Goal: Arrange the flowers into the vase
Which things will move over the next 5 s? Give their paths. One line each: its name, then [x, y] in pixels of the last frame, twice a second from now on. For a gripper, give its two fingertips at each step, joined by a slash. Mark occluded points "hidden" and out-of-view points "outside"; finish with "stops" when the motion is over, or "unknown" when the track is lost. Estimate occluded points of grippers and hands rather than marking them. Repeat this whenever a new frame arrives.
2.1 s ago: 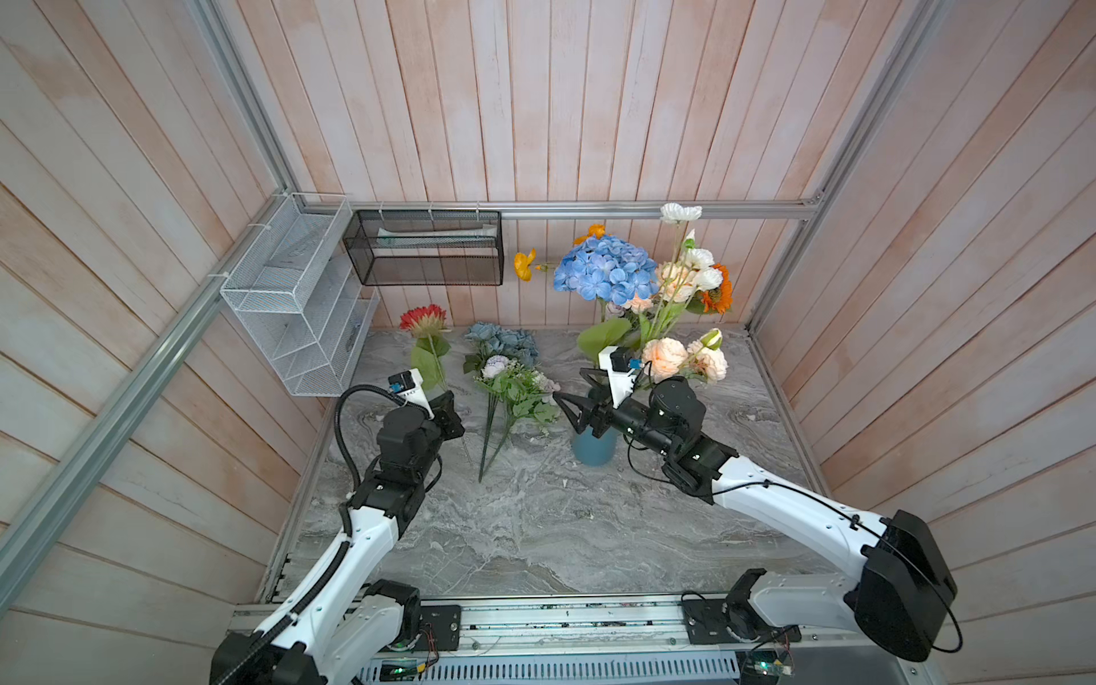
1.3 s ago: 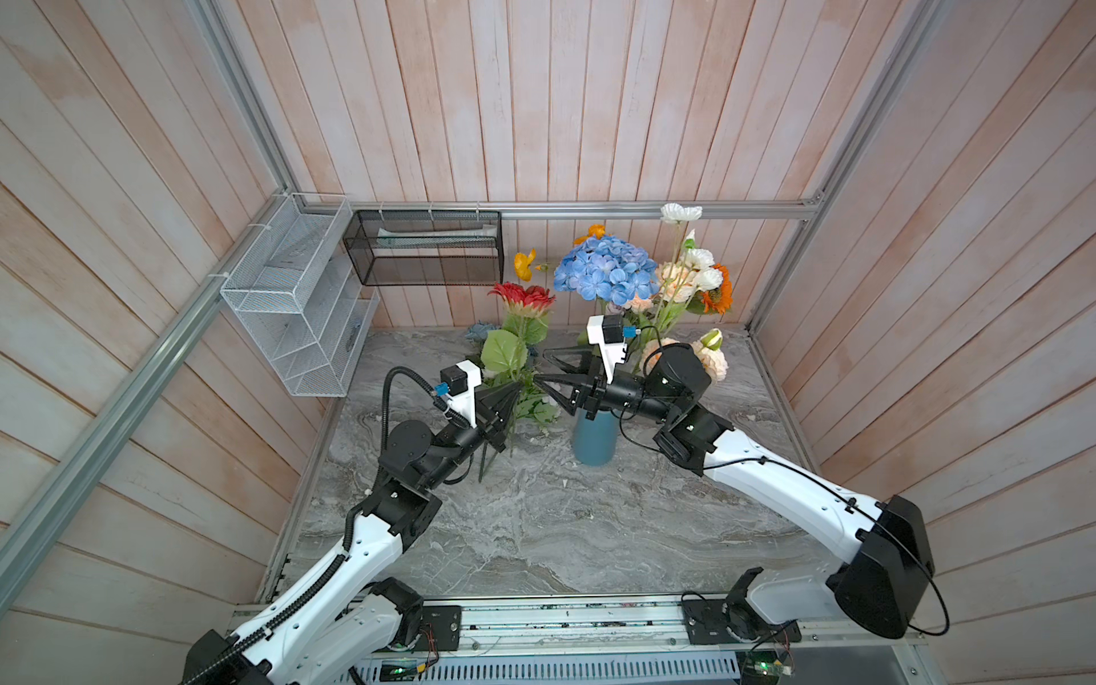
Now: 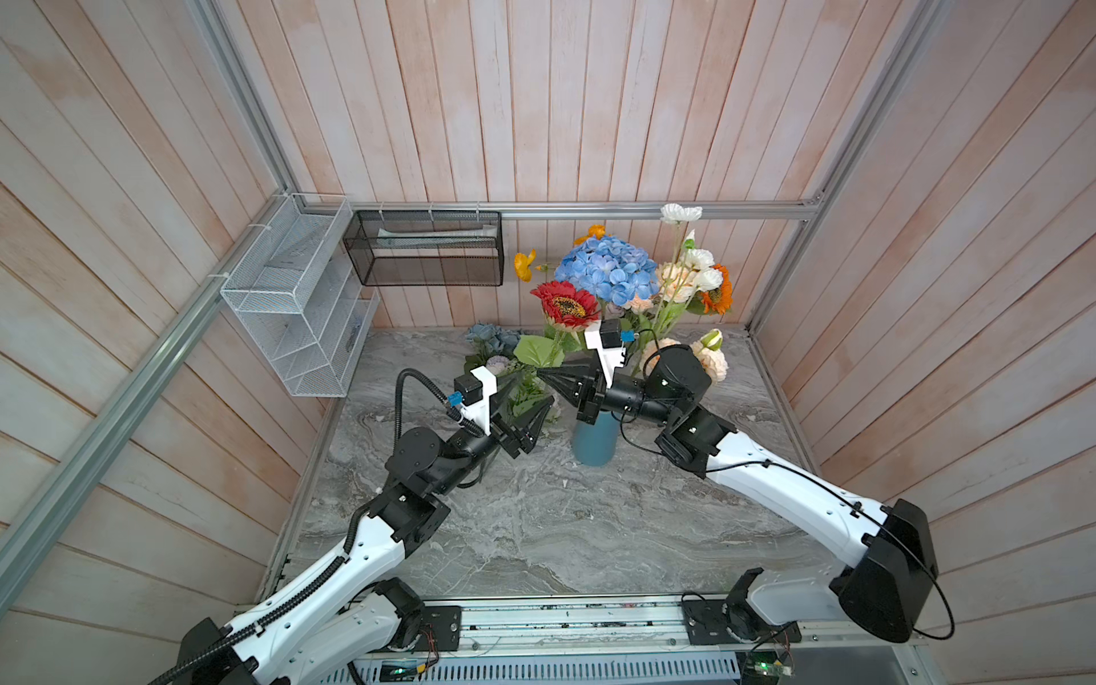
red flower with green leaves: [553, 334] [588, 330] [616, 328] [616, 335] [615, 342] [618, 348] [609, 366] [600, 385] [596, 395] stops
robot's left gripper: [523, 373]/[553, 398] [482, 377]/[522, 385] [499, 392]/[535, 395] [499, 391]/[534, 393] [499, 392]/[534, 393] [499, 392]/[534, 392] [499, 392]/[534, 392] [498, 392]/[532, 391] [474, 385]/[508, 380] [449, 399]/[480, 388] [478, 434]/[498, 430]
robot's right gripper: [538, 372]/[538, 370] [576, 357]/[577, 355] [610, 347]/[612, 345] [613, 346]/[615, 345] [604, 370]/[606, 369] [606, 379]/[609, 377] [608, 384]/[619, 378] [607, 396]/[621, 389] [619, 397]/[633, 389] [618, 349]/[636, 337] [562, 363]/[585, 341]

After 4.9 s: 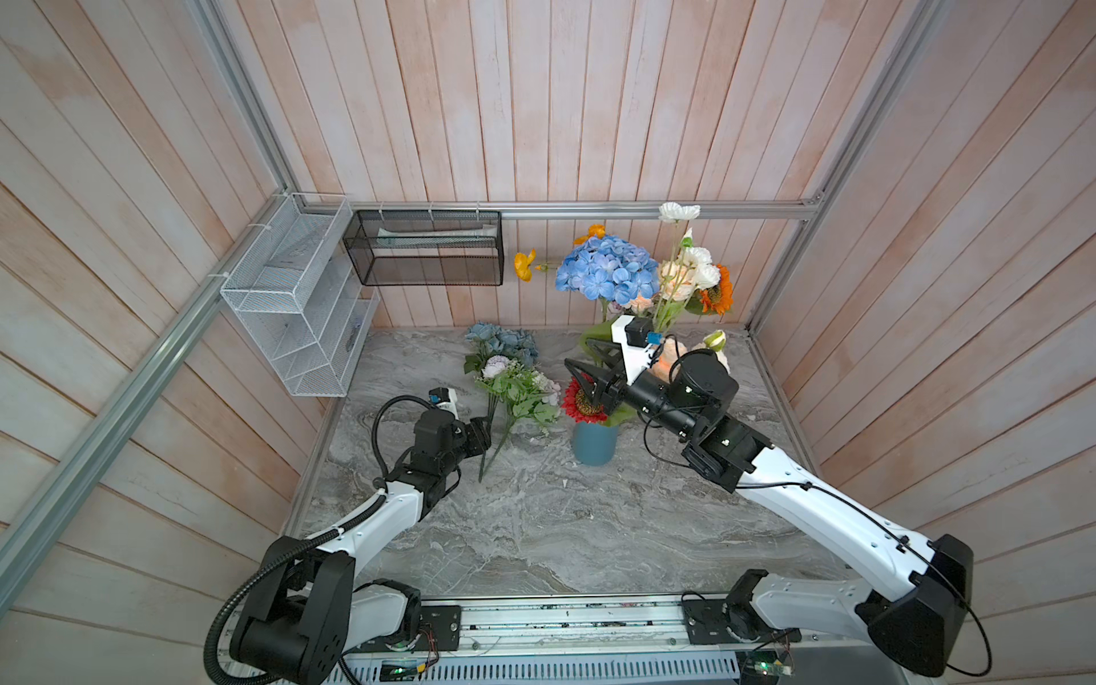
white and lilac bouquet: [519, 399] [519, 399] [519, 399] [504, 396] [509, 368] [488, 332] [509, 325] [541, 336] [541, 344] [581, 347] [622, 349]
robot's left gripper: [469, 427]/[491, 421] [496, 439]/[514, 439] [496, 442]/[507, 443] [504, 448]/[506, 448] [508, 420]/[510, 420] [502, 390]/[504, 390] [528, 388]/[529, 389] [551, 401]/[553, 403] [536, 385]/[567, 413] [537, 415]/[573, 439] [579, 415]/[615, 440]
robot's right gripper: [566, 361]/[586, 342] [562, 365]/[589, 341] [569, 363]/[598, 338] [571, 364]/[601, 339] [578, 362]/[609, 338] [564, 375]/[588, 348] [529, 394]/[546, 364] [530, 386]/[536, 375] [533, 380]/[534, 378] [595, 363]/[597, 360] [632, 373]/[634, 371]

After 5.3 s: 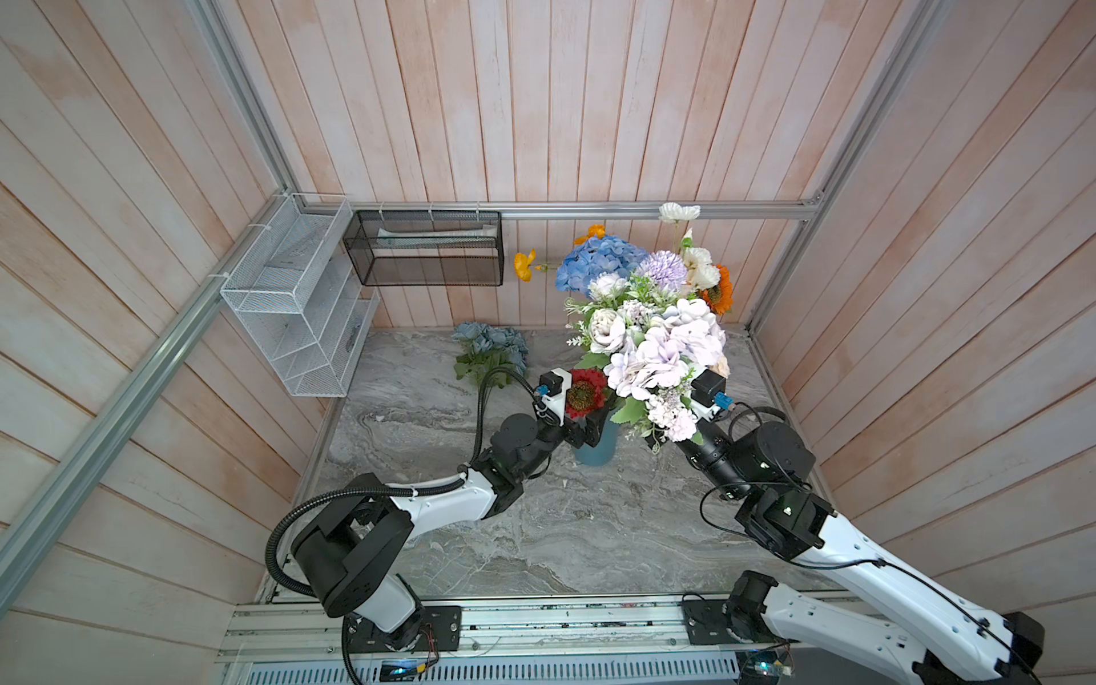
red flower with green leaves: [587, 396] [576, 385] [571, 382] stops
white and lilac bouquet: [646, 351] [632, 355] [618, 359] [604, 365] [599, 376] [598, 381] [602, 385] [609, 383] [610, 386] stops
robot's left gripper: [572, 381]/[611, 401] [553, 363]/[593, 380] [547, 358]/[587, 373] [547, 358]/[587, 373] [547, 358]/[587, 373] [546, 359]/[587, 374] [546, 357]/[587, 373] [541, 357]/[583, 371] [541, 358]/[583, 372] [528, 380]/[569, 394] [448, 402]/[488, 394]
robot's right gripper: [633, 372]/[636, 370] [610, 371]/[612, 369] [600, 372]/[602, 370] [596, 381]/[598, 379] [598, 395]/[607, 388] [605, 406]/[624, 393] [613, 415]/[634, 401] [604, 397]/[618, 387] [617, 418]/[632, 410] [634, 419]/[658, 407] [649, 401]/[684, 387]

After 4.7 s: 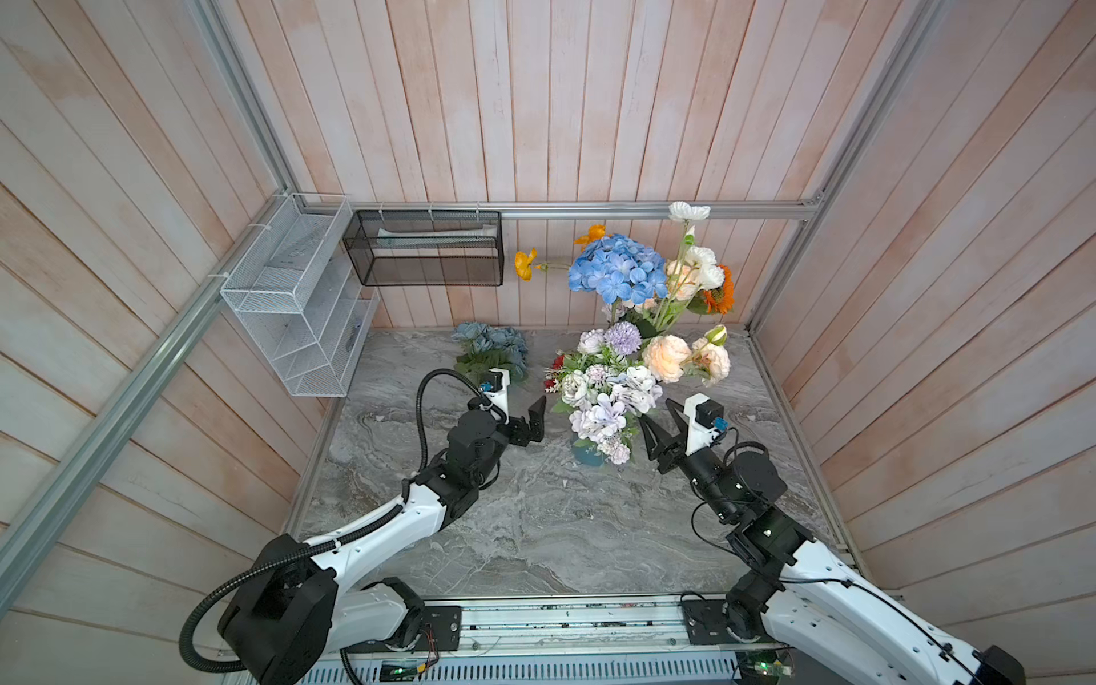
dusty blue rose bouquet: [490, 365] [490, 365] [488, 365] [484, 366] [476, 366] [457, 353] [464, 304] [541, 269] [592, 284] [592, 293] [663, 327]
robot's left gripper: [502, 391]/[544, 398] [441, 414]/[475, 403] [464, 425]/[486, 419] [480, 425]/[488, 424] [481, 427]/[484, 426] [483, 429]/[486, 427] [499, 397]/[502, 398] [539, 372]/[543, 375] [563, 384]/[566, 387] [550, 371]/[579, 406] [506, 374]/[546, 401]
robot's right gripper: [640, 413]/[666, 401] [650, 397]/[694, 382] [648, 398]/[693, 385] [654, 395]/[700, 383] [669, 392]/[716, 379] [668, 388]/[708, 361] [602, 389]/[626, 353] [548, 390]/[562, 354] [544, 382]/[551, 359] [548, 370]/[549, 367] [597, 398]/[598, 395]

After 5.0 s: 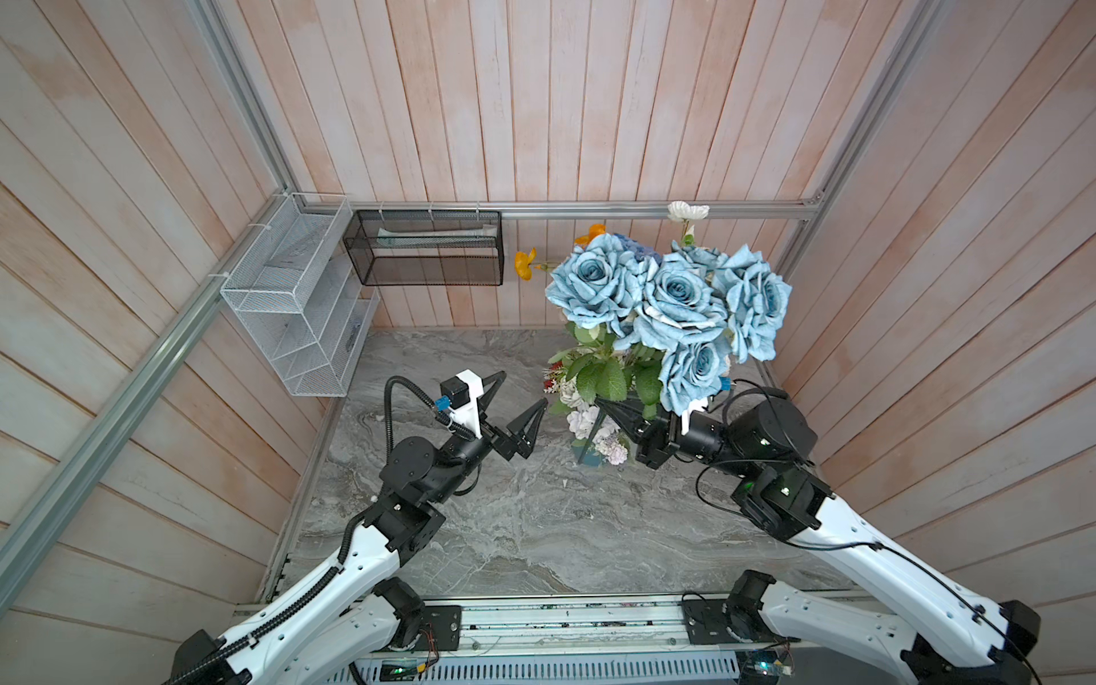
white and lilac bouquet: [605, 392] [605, 392] [608, 382] [587, 355] [584, 356] stops
dusty blue rose bouquet: [663, 327] [715, 343] [745, 330] [744, 323] [719, 335] [686, 358] [675, 357] [664, 356] [652, 354] [642, 353] [633, 358]
white poppy spray: [687, 271] [687, 271] [688, 271] [701, 280] [727, 316] [741, 341] [745, 355] [749, 369] [749, 366] [741, 340] [721, 309]
peach rose spray: hidden [680, 358] [677, 358] [664, 360] [652, 367] [644, 368] hidden hidden hidden hidden hidden
robot's left gripper: [506, 374]/[546, 401] [547, 435]/[584, 458] [585, 397]/[625, 420] [562, 365]/[602, 381] [563, 366]/[603, 382] [556, 363]/[595, 378] stops
robot's right gripper: [597, 398]/[598, 395] [652, 414]/[654, 413] [687, 384]/[689, 383] [673, 374]/[675, 372] [647, 381]/[649, 379] [610, 392]/[612, 390] [601, 382]/[602, 379] [612, 369]/[614, 366] [609, 373]/[611, 371] [605, 382]/[607, 381] [601, 387]/[602, 385]

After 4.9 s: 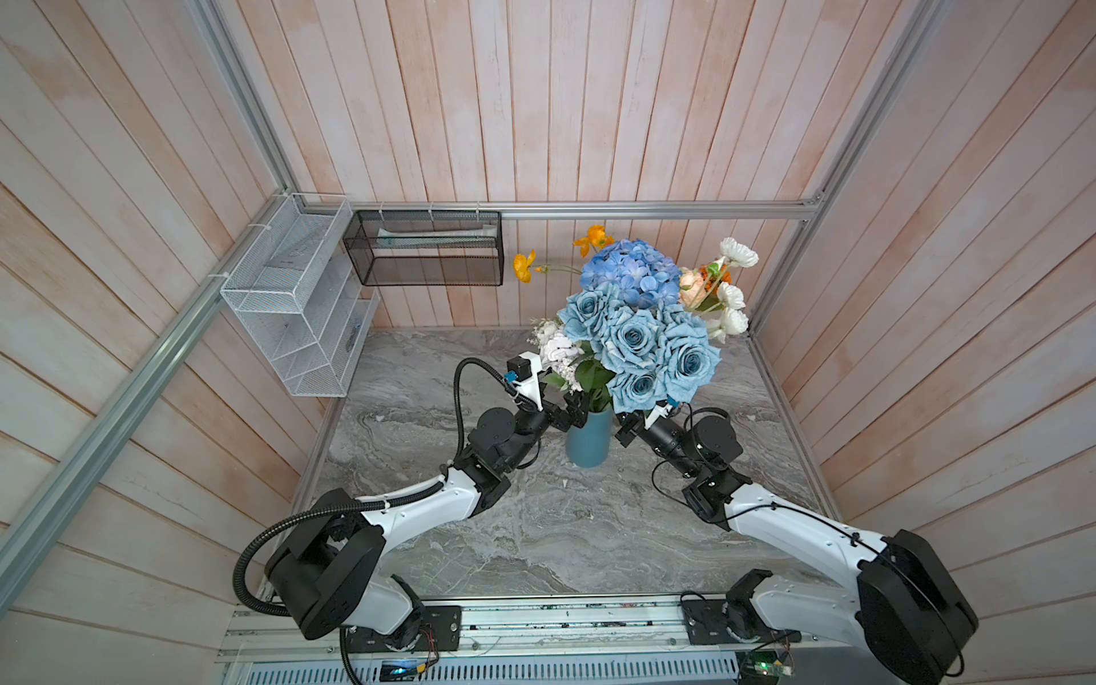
dusty blue rose bouquet: [634, 354] [630, 372] [625, 375] [620, 379] [617, 385] [618, 394] [616, 403] [615, 406] [616, 405] [613, 397] [612, 394]
white poppy spray: [716, 303] [740, 331] [742, 335] [734, 324] [726, 310] [739, 326] [738, 326] [740, 327] [740, 329] [745, 339] [739, 330]
robot's left gripper: [555, 365]/[593, 378] [555, 365]/[593, 378] [555, 365]/[593, 379] [555, 365]/[593, 379] [555, 366]/[593, 379] [554, 370]/[592, 383] [554, 371]/[591, 383] [547, 391]/[584, 406] [522, 417]/[560, 423] stops
robot's right gripper: [602, 385]/[604, 384] [602, 397]/[613, 387] [607, 392]/[609, 390] [603, 401]/[605, 399] [603, 404]/[605, 403] [609, 410]/[622, 399] [610, 405]/[612, 403] [610, 407]/[611, 406] [613, 422]/[626, 409] [602, 410]/[615, 398] [603, 405]/[604, 403]

